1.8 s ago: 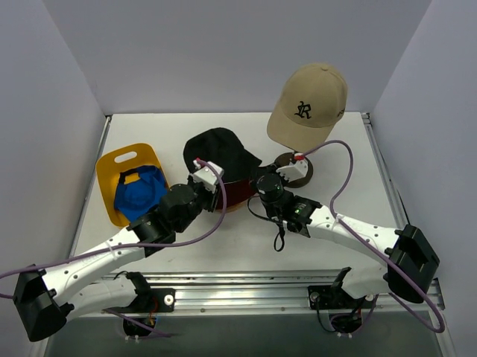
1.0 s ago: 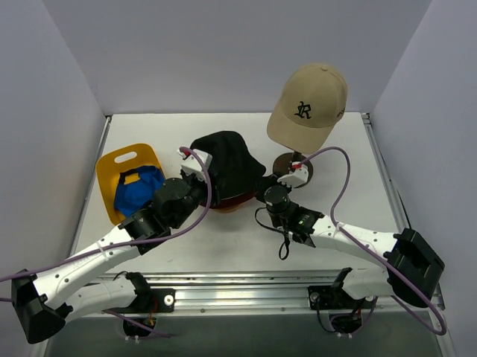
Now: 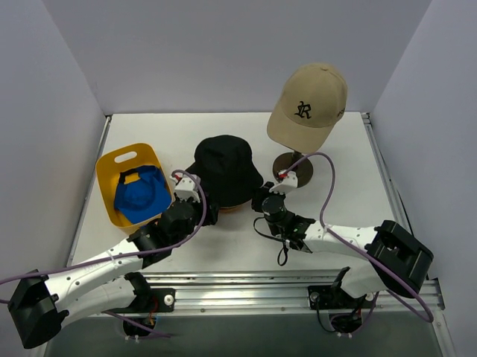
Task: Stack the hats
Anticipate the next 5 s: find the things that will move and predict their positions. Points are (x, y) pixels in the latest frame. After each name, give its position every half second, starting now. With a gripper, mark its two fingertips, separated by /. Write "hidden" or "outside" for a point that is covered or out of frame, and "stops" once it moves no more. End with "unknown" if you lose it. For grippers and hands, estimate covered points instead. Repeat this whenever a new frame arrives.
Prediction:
robot's left gripper: (203, 202)/(219, 204) (188, 200)/(206, 197) (178, 194)/(193, 188) (190, 188)/(199, 185) (195, 188)/(195, 188) (194, 191)/(196, 190) (176, 186)/(187, 181) (174, 188)/(185, 183) (128, 166)/(142, 156) (140, 175)/(154, 167) (153, 190)/(157, 188)
robot's right gripper: (254, 189)/(256, 190) (253, 190)/(256, 190) (254, 189)/(257, 190) (256, 190)/(258, 190) (256, 190)/(259, 190) (256, 190)/(258, 190) (263, 191)/(268, 193) (265, 185)/(271, 186) (263, 186)/(269, 186) (274, 195)/(279, 195) (278, 199)/(283, 199)

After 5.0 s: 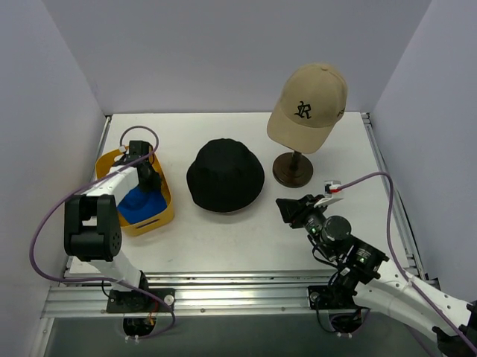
blue baseball cap: (140, 197) (138, 197) (138, 198) (138, 198) (138, 197) (141, 187) (177, 157) (204, 158) (187, 146) (180, 143) (178, 159)
robot's left gripper: (154, 190)/(157, 188) (135, 159)/(135, 159) (140, 180)/(152, 173) (146, 188)/(158, 182) (151, 187)/(151, 187) (138, 167)/(138, 167) (163, 148)/(163, 148) (187, 154)/(187, 154) (162, 137)/(162, 137) (158, 138)/(158, 138) (155, 141)/(155, 141)
robot's right gripper: (278, 199)/(283, 199) (277, 197)/(283, 196) (272, 197)/(278, 196) (278, 199)/(284, 197) (279, 200)/(285, 198) (278, 199)/(285, 197) (256, 188)/(267, 182) (211, 205)/(224, 193) (183, 212)/(203, 193) (200, 183)/(205, 179) (214, 159)/(217, 156)

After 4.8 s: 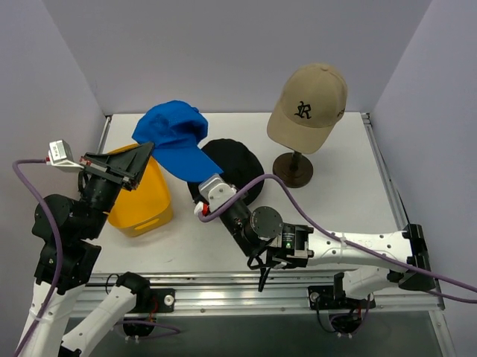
blue baseball cap: (175, 140) (182, 182) (187, 216) (187, 216) (187, 216) (187, 215) (183, 201) (164, 185) (152, 183) (153, 187) (154, 181)
robot's left gripper: (153, 141)/(153, 141) (163, 148)/(165, 139) (165, 152)/(172, 147) (163, 197)/(179, 186) (172, 205)/(184, 188) (175, 192)/(183, 181) (172, 180)/(172, 180) (156, 161)/(156, 161) (149, 162)/(149, 162) (147, 162)/(147, 162) (144, 163)/(144, 163)
robot's right gripper: (206, 170)/(209, 168) (234, 138)/(238, 135) (220, 137)/(223, 134) (232, 180)/(235, 176) (247, 185)/(250, 181) (250, 184)/(254, 180) (257, 182)/(261, 178) (202, 216)/(214, 197) (180, 213)/(192, 189) (172, 211)/(182, 193) (179, 200)/(181, 197)

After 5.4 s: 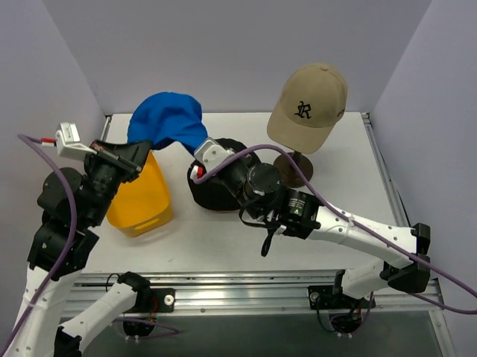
blue baseball cap: (168, 122) (218, 62) (291, 22) (350, 18) (292, 29) (228, 45) (211, 57) (201, 73) (198, 84) (205, 88) (208, 88)
robot's left gripper: (151, 139)/(151, 139) (171, 76)/(171, 76) (212, 68)/(219, 63) (228, 79)/(239, 77) (234, 72)/(243, 70) (197, 64)/(200, 59) (196, 74)/(197, 70) (184, 81)/(185, 75) (192, 79)/(192, 77) (193, 80)/(193, 80) (186, 76)/(186, 76)
robot's right gripper: (212, 141)/(215, 138) (238, 79)/(240, 76) (326, 31)/(330, 28) (369, 37)/(373, 34) (290, 56)/(293, 53) (256, 73)/(259, 70) (242, 78)/(245, 75) (227, 95)/(230, 92) (224, 105)/(227, 102) (220, 120)/(229, 110) (218, 127)/(230, 115)

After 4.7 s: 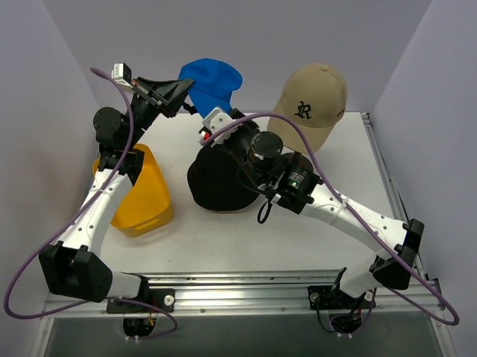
blue baseball cap: (210, 89) (206, 87) (206, 85) (226, 66) (271, 41) (339, 36) (332, 63) (319, 79) (314, 90) (311, 99) (309, 106)
robot's left gripper: (192, 79)/(192, 79) (183, 74)/(183, 74) (181, 75)/(181, 75) (189, 87)/(184, 73) (169, 98)/(172, 85) (181, 117)/(191, 108) (207, 124)/(219, 116) (218, 130)/(231, 122) (218, 129)/(231, 121) (220, 129)/(232, 121) (221, 118)/(233, 111)
robot's right gripper: (218, 121)/(230, 109) (221, 128)/(233, 116) (233, 114)/(237, 112) (247, 80)/(251, 77) (274, 51)/(278, 48) (339, 36)/(343, 34) (331, 73)/(334, 70) (312, 96)/(314, 94) (300, 117)/(301, 114) (301, 125)/(302, 123) (300, 143)/(304, 136)

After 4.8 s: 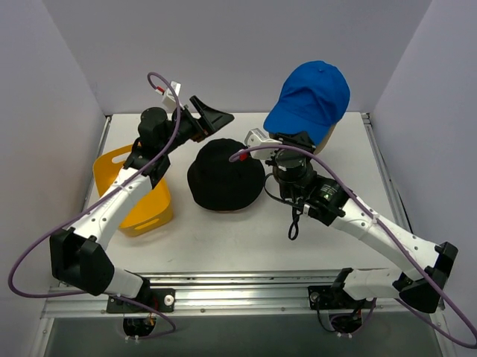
robot's left gripper: (220, 123)/(232, 116) (236, 117)/(249, 112) (253, 117)/(267, 115) (260, 113)/(275, 111) (264, 110)/(279, 108) (271, 120)/(287, 120) (271, 121)/(286, 122) (275, 125)/(290, 126) (275, 127)/(291, 129) (258, 116)/(276, 118) (273, 126)/(291, 129)
robot's right gripper: (299, 138)/(303, 131) (305, 151)/(315, 144) (325, 149)/(330, 150) (341, 145)/(344, 147) (340, 140)/(342, 141) (332, 137)/(335, 138) stops

